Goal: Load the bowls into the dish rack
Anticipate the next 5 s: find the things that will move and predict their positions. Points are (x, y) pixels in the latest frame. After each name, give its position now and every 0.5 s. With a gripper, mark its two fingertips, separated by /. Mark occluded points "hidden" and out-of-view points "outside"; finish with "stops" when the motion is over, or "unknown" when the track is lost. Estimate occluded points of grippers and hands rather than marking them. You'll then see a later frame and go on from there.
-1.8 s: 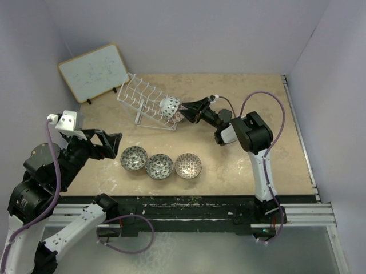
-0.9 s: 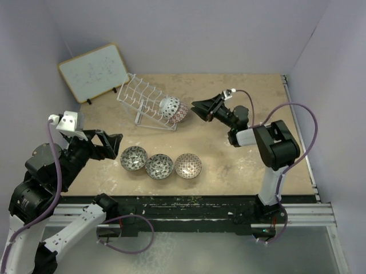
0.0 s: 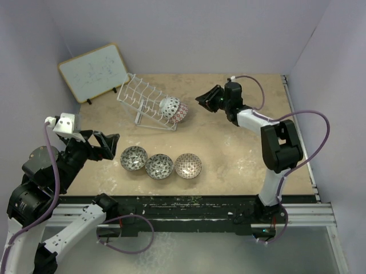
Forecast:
robot's left gripper: (93, 130)/(118, 134) (91, 130)/(116, 134) (88, 132)/(113, 136) (86, 133)/(111, 136) (85, 134)/(110, 137) (85, 134)/(111, 137) (88, 133)/(113, 136) stops
robot's right gripper: (197, 99)/(199, 103) (194, 107)/(197, 110) (192, 110)/(195, 113) (188, 111)/(191, 114) (184, 107)/(188, 110) (186, 115)/(190, 119) (183, 128)/(193, 131) (177, 166)/(189, 166) (174, 172)/(185, 170) (178, 173)/(184, 171) (181, 173)/(185, 172)

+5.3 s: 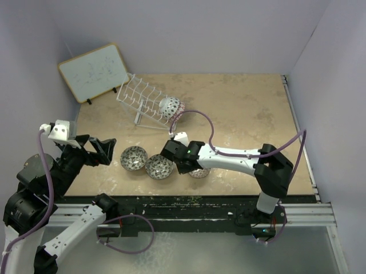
brown lattice-patterned bowl: (198, 166) (196, 138) (171, 110) (163, 99) (165, 98) (163, 99) (162, 101) (161, 102) (162, 102) (163, 104) (164, 105)
robot's right gripper: (186, 168)/(186, 168) (185, 137)/(185, 137) (171, 107)/(171, 107) (167, 96)/(167, 96) (170, 92)/(170, 92) (168, 93)/(168, 93) (166, 96)/(166, 96) (167, 96)/(167, 96) (168, 96)/(168, 97) (168, 98)/(168, 100) (171, 100)/(170, 103)

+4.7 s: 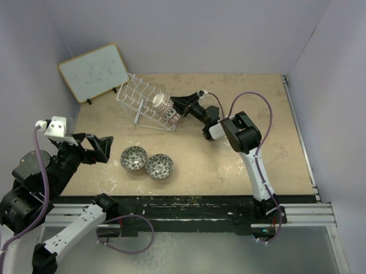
robot's left gripper: (86, 133)/(111, 137) (86, 133)/(111, 137) (85, 134)/(110, 137) (85, 134)/(110, 137) (86, 134)/(111, 137) (86, 133)/(111, 136) (87, 132)/(112, 134) (85, 131)/(110, 134) (78, 132)/(104, 134) stops
robot's right gripper: (170, 99)/(169, 101) (173, 101)/(171, 105) (174, 103)/(172, 107) (176, 105)/(174, 109) (179, 108)/(177, 112) (173, 117)/(178, 121) (162, 152)/(175, 149) (146, 176)/(158, 168) (144, 177)/(155, 170) (151, 177)/(157, 173) (158, 172)/(159, 172)

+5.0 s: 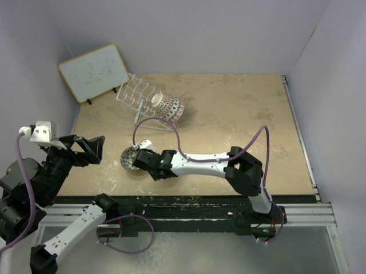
pink bowl with leaf-patterned interior: hidden (171, 148) (160, 126) (151, 106) (155, 92) (156, 94) (155, 96) (156, 98) (157, 99) (158, 100) (159, 101)
robot's left gripper: (77, 135)/(103, 136) (76, 134)/(103, 136) (72, 133)/(99, 135) (69, 133)/(96, 135) stops
robot's right gripper: (159, 172)/(159, 172) (158, 159)/(158, 159) (157, 125)/(157, 125) (153, 103)/(153, 103) (161, 88)/(161, 88) (162, 89)/(162, 89) (161, 92)/(161, 92) (161, 92)/(161, 92) (163, 94)/(163, 94) (164, 96)/(163, 98) (167, 97)/(165, 101)

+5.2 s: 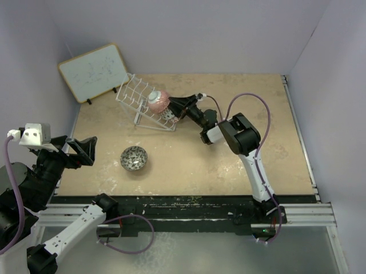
pink bowl with leaf-patterned interior: (134, 158) (134, 158) (134, 158) (134, 158) (134, 158) (134, 158) (134, 158) (134, 158) (134, 158) hidden (137, 102)
robot's left gripper: (67, 135)/(95, 137) (67, 135)/(95, 137) (68, 136)/(95, 137) (66, 136)/(93, 138) (62, 136)/(89, 137) (54, 137)/(82, 137) (54, 138)/(82, 138) (54, 139)/(83, 138) (54, 139)/(82, 139) stops
robot's right gripper: (168, 99)/(166, 103) (168, 103)/(166, 107) (170, 100)/(168, 105) (167, 98)/(166, 103) (133, 120)/(147, 120) (123, 163)/(135, 156) (123, 171)/(131, 164) (126, 171)/(131, 166) (130, 166)/(131, 165) (121, 154)/(122, 153) (132, 101)/(132, 101)

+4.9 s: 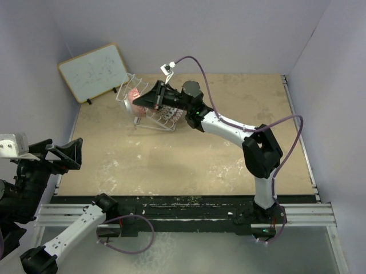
pink bowl with leaf-patterned interior: (136, 103) (143, 97) (151, 93) (152, 91) (151, 96) (153, 98) (154, 96) (153, 92) (150, 93) (150, 96) (151, 96)
robot's left gripper: (52, 138)/(80, 138) (49, 139)/(77, 139) (47, 139)/(76, 139) (46, 140)/(75, 139) (45, 140)/(75, 139) (45, 140)/(75, 139) (45, 140)/(74, 139) (42, 141)/(71, 140) (41, 142)/(71, 141) stops
robot's right gripper: (132, 102)/(133, 102) (146, 92)/(145, 92) (155, 86)/(155, 87) (156, 84)/(156, 85) (156, 88)/(155, 88) (159, 92)/(158, 94) (159, 85)/(158, 86) (158, 82)/(157, 83) (155, 84)/(154, 85) stops

